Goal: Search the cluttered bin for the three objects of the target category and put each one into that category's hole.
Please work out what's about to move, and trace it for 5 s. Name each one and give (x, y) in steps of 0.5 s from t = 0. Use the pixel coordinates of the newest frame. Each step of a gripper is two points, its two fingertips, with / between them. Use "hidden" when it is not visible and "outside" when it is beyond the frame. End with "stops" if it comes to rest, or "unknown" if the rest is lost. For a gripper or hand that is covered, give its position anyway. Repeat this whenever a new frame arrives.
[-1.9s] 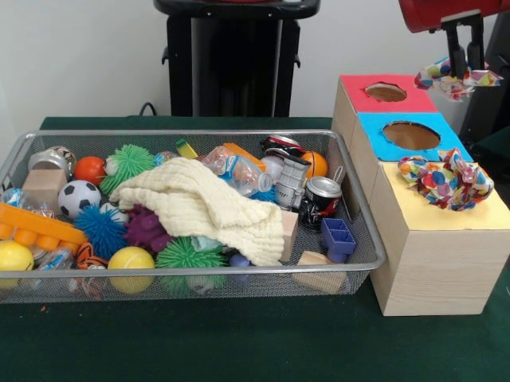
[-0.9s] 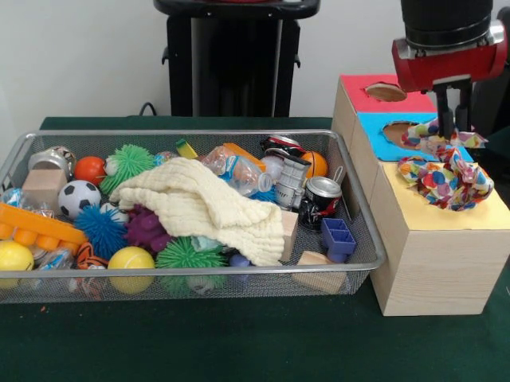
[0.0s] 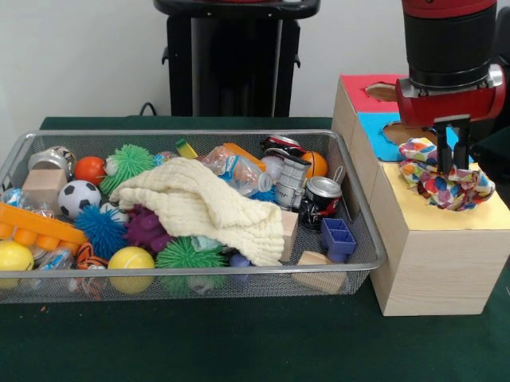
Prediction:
crumpled polka-dot paper: (441, 162) (441, 164) (442, 173) (443, 179) stops
gripper: (448, 174)/(448, 174) (448, 179)/(448, 179) (444, 203)/(444, 203) (444, 211)/(444, 211) stops

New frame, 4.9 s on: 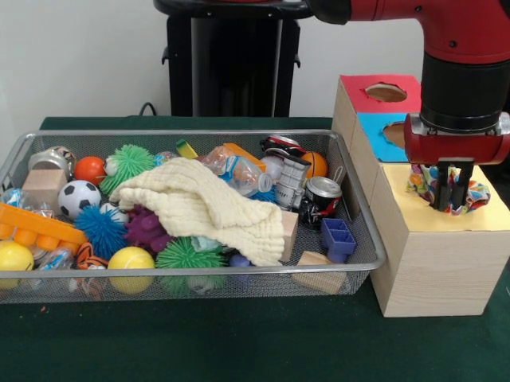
crumpled polka-dot paper: (445, 179) (446, 177) (445, 176) (444, 175) (443, 175) (443, 176) (443, 178) (442, 187) (442, 203) stops
crumpled polka-dot paper: (450, 195) (450, 195) (449, 193) (449, 193) (449, 193) (449, 193) (449, 194) (451, 198) (454, 206) stops
gripper: (444, 212)/(444, 212) (444, 211)/(444, 211) (442, 208)/(442, 208) (440, 207)/(440, 207) (440, 207)/(440, 207) (440, 209)/(440, 209) (441, 212)/(441, 212) (440, 215)/(440, 215) (436, 243)/(436, 243) (436, 243)/(436, 243) (437, 243)/(428, 242)

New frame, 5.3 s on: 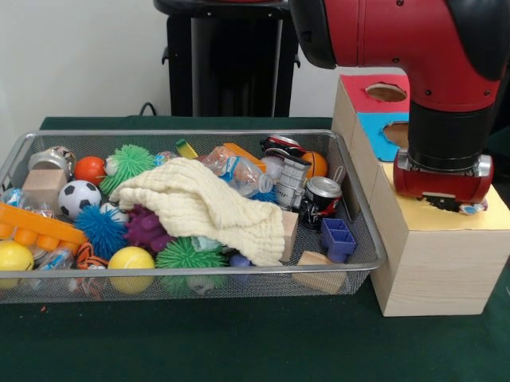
crumpled polka-dot paper: (441, 202) (443, 189) (447, 168) (447, 158) stops
crumpled polka-dot paper: (454, 205) (455, 198) (455, 191) stops
gripper: (437, 243)/(428, 242) (440, 228)/(429, 227) (447, 182)/(428, 181) (451, 165)/(413, 162) (444, 161)/(422, 159) (435, 143)/(435, 143) (441, 131)/(441, 131) (450, 131)/(450, 131) (450, 135)/(450, 135) (447, 144)/(447, 144) (451, 160)/(451, 160)

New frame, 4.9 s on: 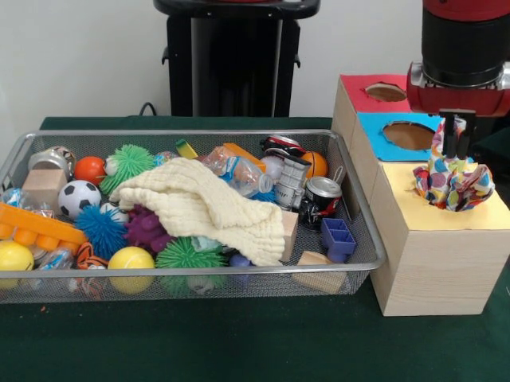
gripper: (451, 160)/(451, 160) (471, 167)/(471, 167) (469, 170)/(469, 170) (469, 172)/(469, 172) (468, 172)/(468, 172) (477, 151)/(477, 151) (479, 130)/(479, 130) (455, 132)/(455, 132) (439, 135)/(439, 135) (430, 137)/(430, 137) (438, 143)/(438, 143)

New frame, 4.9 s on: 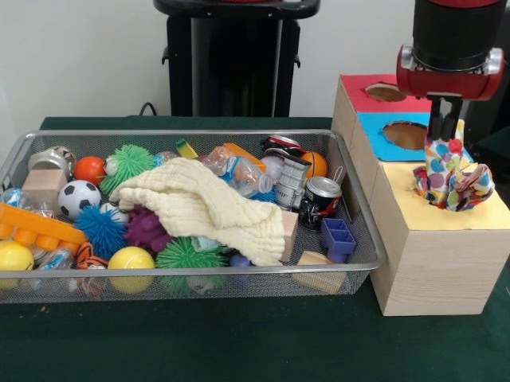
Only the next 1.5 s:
gripper: (435, 141)/(435, 141) (447, 156)/(447, 156) (447, 170)/(447, 170) (439, 178)/(439, 178)

